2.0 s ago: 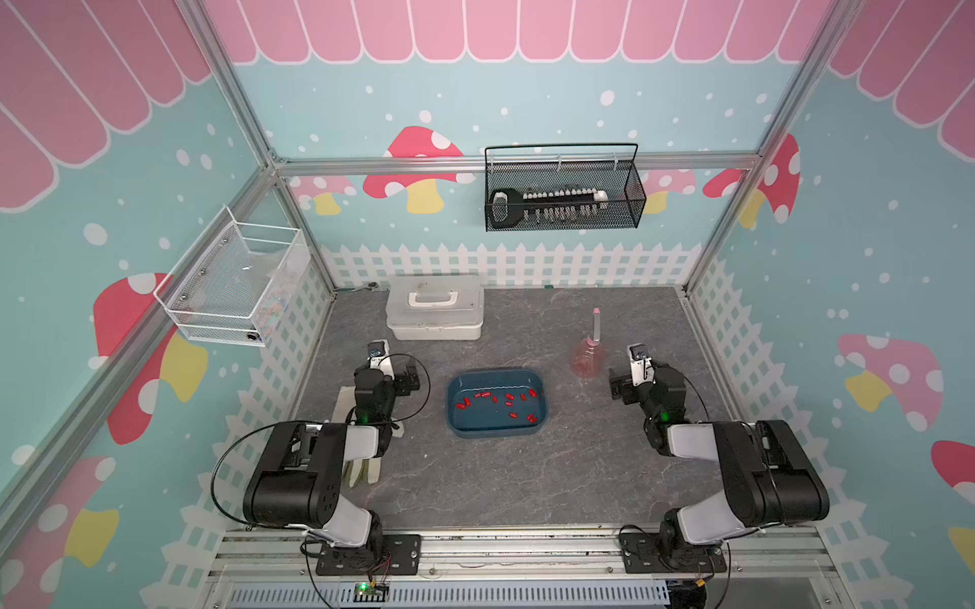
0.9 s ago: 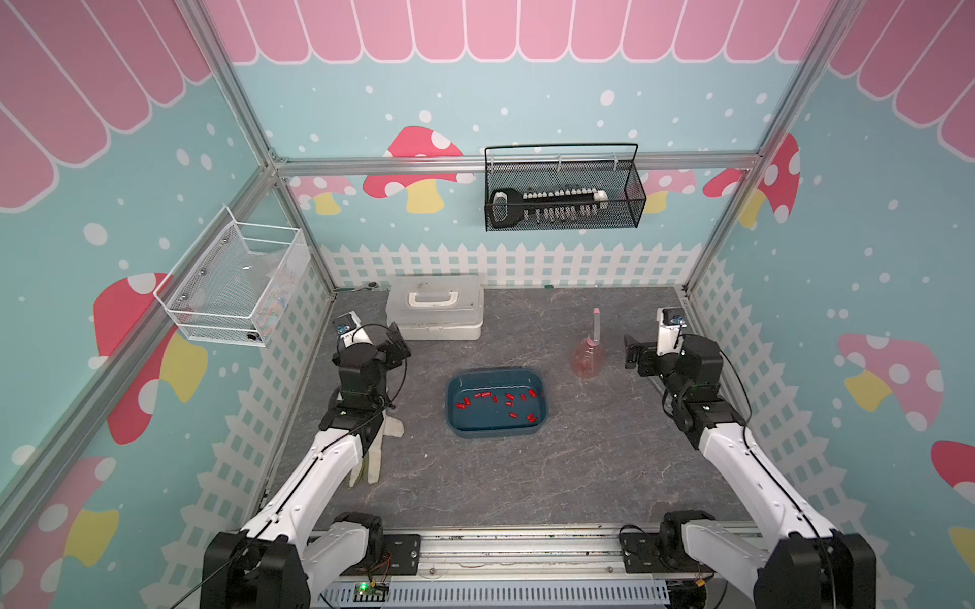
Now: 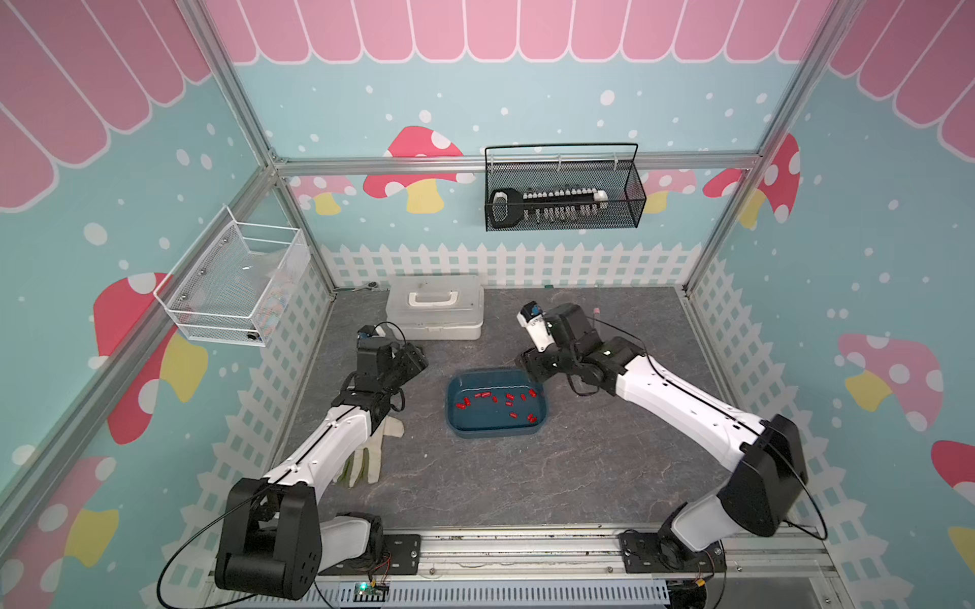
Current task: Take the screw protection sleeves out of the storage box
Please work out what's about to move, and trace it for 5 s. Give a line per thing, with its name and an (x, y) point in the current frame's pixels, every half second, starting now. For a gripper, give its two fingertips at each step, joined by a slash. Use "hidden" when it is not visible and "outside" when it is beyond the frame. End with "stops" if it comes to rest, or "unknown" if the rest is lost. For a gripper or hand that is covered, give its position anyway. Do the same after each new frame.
robot's right gripper: (516, 361)/(536, 349) (482, 379)/(495, 370) (470, 392)/(481, 382) (467, 398)/(476, 391) (467, 401)/(475, 395) (463, 400)/(470, 395) (464, 400)/(470, 395) (464, 399)/(468, 396) (460, 387)/(464, 384) (483, 362)/(488, 359) (544, 375)/(549, 373)

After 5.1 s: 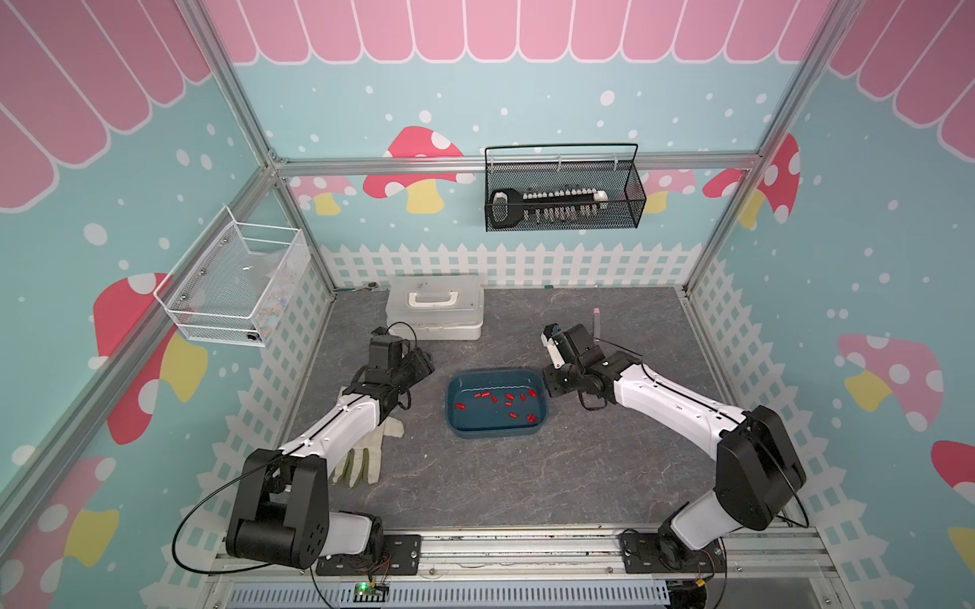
robot's left gripper: (412, 368)/(430, 356) (415, 363)/(434, 353) (423, 367)/(443, 359) (429, 369)/(448, 361) (431, 370)/(450, 363) stops
robot's right gripper: (548, 377)/(553, 376) (562, 382)/(567, 381) (561, 388)/(566, 387) (560, 395)/(566, 394) (558, 396)/(569, 394) (547, 383)/(568, 375) (503, 384)/(516, 376) (490, 396)/(499, 389) (491, 399)/(499, 393) stops

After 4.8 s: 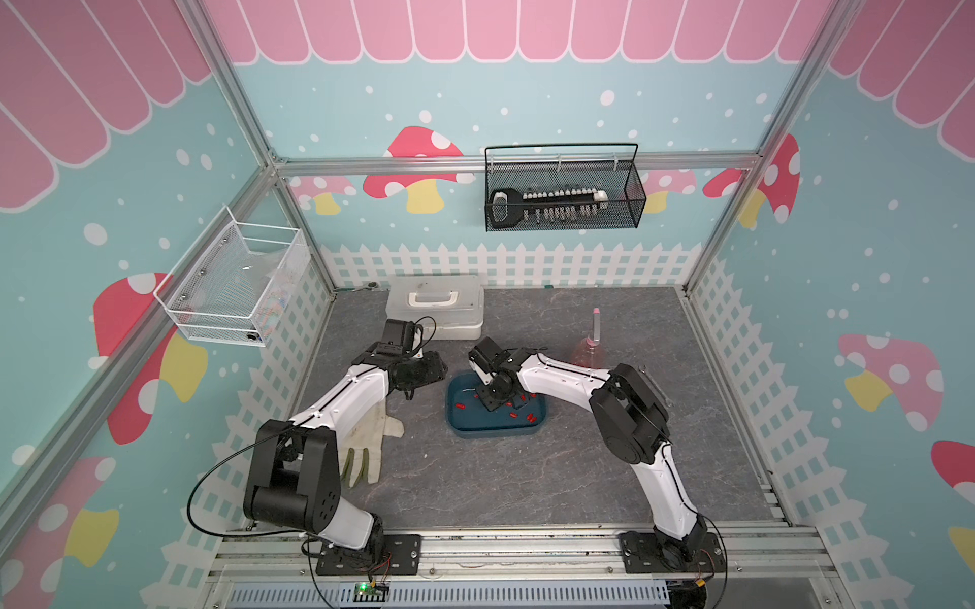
robot's right gripper: (490, 399)/(494, 396) (494, 395)/(497, 392) (504, 379)/(508, 377) (549, 380)/(553, 378) (574, 390)/(578, 388) (574, 390)/(578, 389) (571, 398)/(575, 397) (569, 392)/(574, 391) (568, 393)/(575, 391) (566, 387)/(577, 384) (554, 387)/(563, 383)

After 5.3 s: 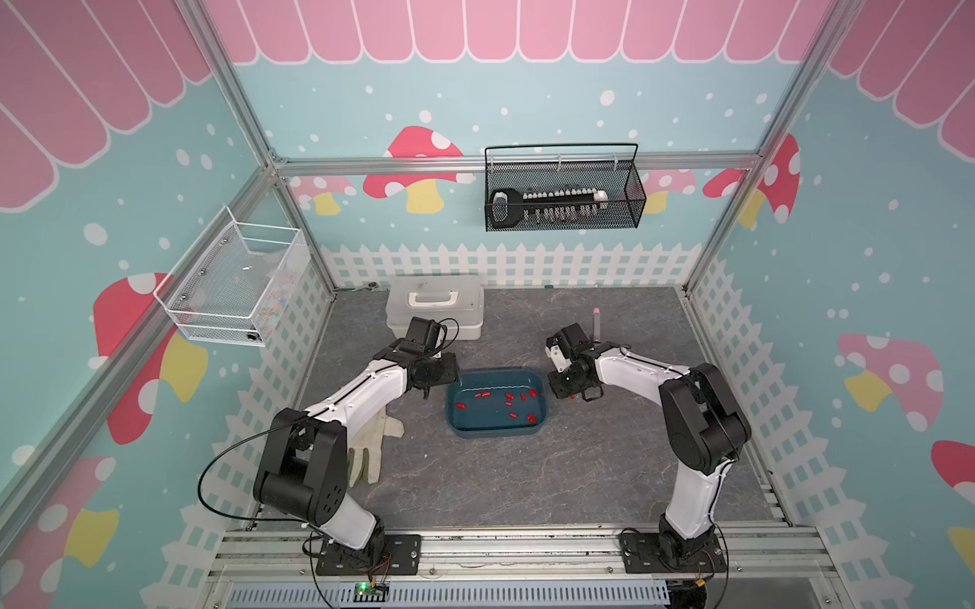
robot's right gripper: (554, 390)/(563, 387) (558, 394)/(563, 392) (562, 394)/(566, 393) (562, 396)/(570, 393) (557, 385)/(570, 381) (530, 377)/(541, 371) (508, 390)/(517, 383) (506, 398)/(516, 391) (505, 397)/(514, 391) stops

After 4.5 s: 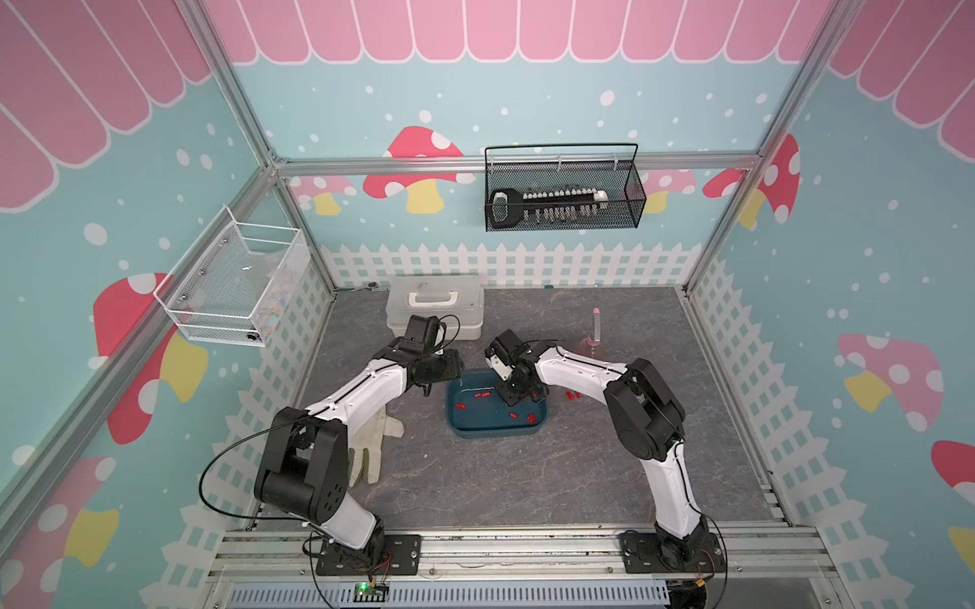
robot's right gripper: (507, 396)/(512, 393) (509, 389)/(513, 386) (530, 376)/(535, 373) (573, 382)/(578, 380) (586, 382)/(592, 380) (582, 390)/(588, 388) (581, 393)/(586, 391) (579, 392)/(588, 389) (576, 385)/(586, 382) (543, 377)/(553, 372) (503, 382)/(511, 375)

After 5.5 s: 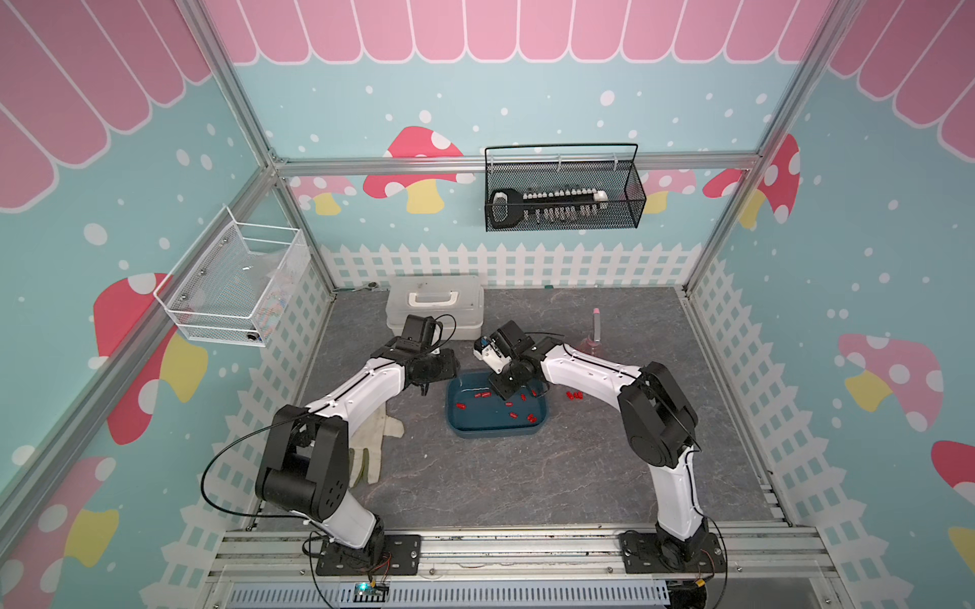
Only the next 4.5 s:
robot's right gripper: (492, 389)/(500, 382) (516, 391)/(525, 384) (520, 396)/(530, 389) (521, 397)/(526, 394) (521, 395)/(523, 394) (522, 380)/(523, 379) (548, 376)/(550, 375) (579, 386)/(582, 385) stops

